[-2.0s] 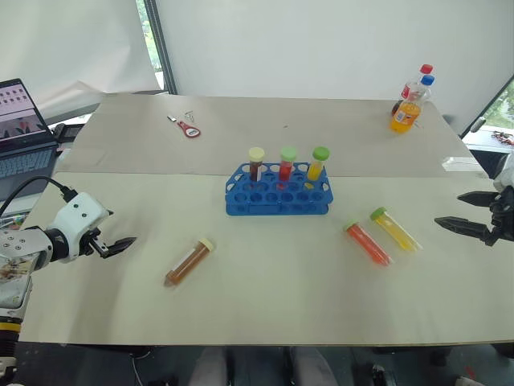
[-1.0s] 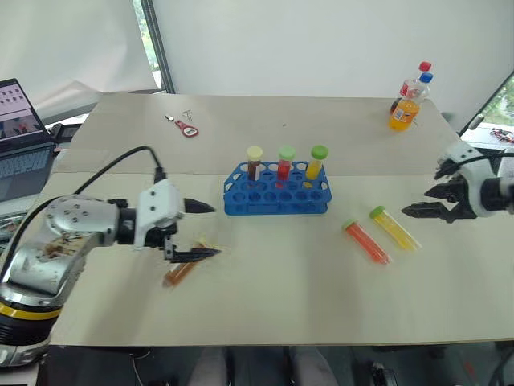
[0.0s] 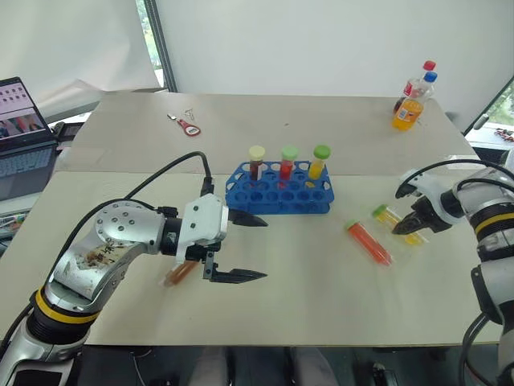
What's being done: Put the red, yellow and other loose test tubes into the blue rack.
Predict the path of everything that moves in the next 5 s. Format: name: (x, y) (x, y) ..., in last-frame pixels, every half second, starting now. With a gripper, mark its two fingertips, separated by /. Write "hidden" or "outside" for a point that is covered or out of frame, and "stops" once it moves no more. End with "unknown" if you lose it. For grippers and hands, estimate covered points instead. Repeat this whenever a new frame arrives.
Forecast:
yellow test tube with green cap: (399, 226) (334, 169) (327, 167) (318, 170) (318, 172) (320, 173) (321, 179) (322, 186) stops
red test tube with green cap: (369, 243) (369, 243) (369, 243) (369, 243) (369, 243) hidden hidden (369, 243) (369, 243) (357, 237) (298, 204)
left gripper: (268, 225)/(268, 275) (236, 196)/(248, 238) (243, 192)/(255, 234) (247, 191)/(259, 233) (248, 189)/(262, 232) (252, 185)/(266, 228) (254, 194)/(264, 237) (255, 202)/(262, 247) (263, 216)/(268, 265) (257, 218)/(264, 267) (226, 200)/(243, 240)
right gripper: (402, 222)/(392, 232) (336, 168)/(323, 177) (329, 166)/(316, 171) (322, 168)/(308, 173) (322, 170)/(308, 176) (324, 173)/(311, 176) (347, 193)/(332, 200) (369, 213)/(352, 224) (372, 232)/(357, 246) (359, 232)/(348, 242) (302, 201)/(291, 212)

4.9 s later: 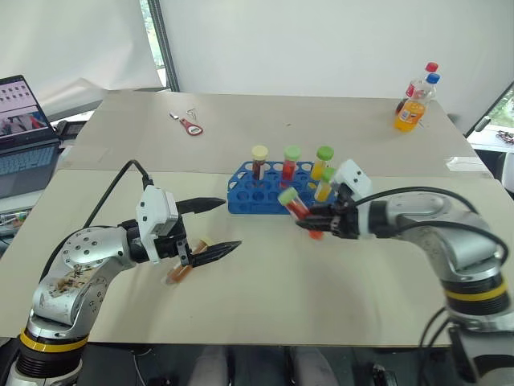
yellow test tube with green cap: (322, 188) hidden hidden (322, 188) (323, 188) (324, 189) (326, 189) (328, 190) stops
red test tube with green cap: (302, 214) (284, 166) (286, 170) (289, 173) (291, 186) (292, 187) (293, 188) (295, 188) stops
brown test tube with cream cap: (189, 262) (189, 262) (189, 262) (189, 262) (189, 262) (190, 261) (190, 260) (189, 259) (232, 213) (261, 181) (271, 173)
left gripper: (226, 201)/(243, 241) (225, 198)/(243, 236) (230, 192)/(248, 230) (234, 187)/(254, 224) (231, 193)/(251, 226) (215, 216)/(233, 244) (198, 240)/(215, 262) (201, 244)/(212, 259) (240, 199)/(249, 211) (267, 164)/(278, 172) (275, 156)/(288, 164)
right gripper: (305, 210)/(295, 223) (288, 165)/(274, 170) (291, 169)/(276, 172) (294, 173)/(279, 174) (302, 190)/(281, 196) (305, 215)/(293, 237) (308, 240)/(304, 278) (313, 245)/(309, 282) (328, 230)/(317, 265) (334, 208)/(313, 239) (339, 204)/(313, 230)

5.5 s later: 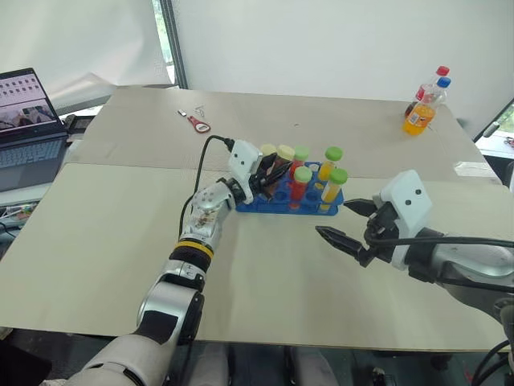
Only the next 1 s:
brown test tube with cream cap: (275, 172) (269, 177) (264, 185)
left gripper: (278, 154)/(292, 162) (267, 161)/(283, 168) (241, 183)/(261, 204)
right gripper: (343, 203)/(315, 227) (352, 192)/(321, 214) (364, 183)/(335, 208)

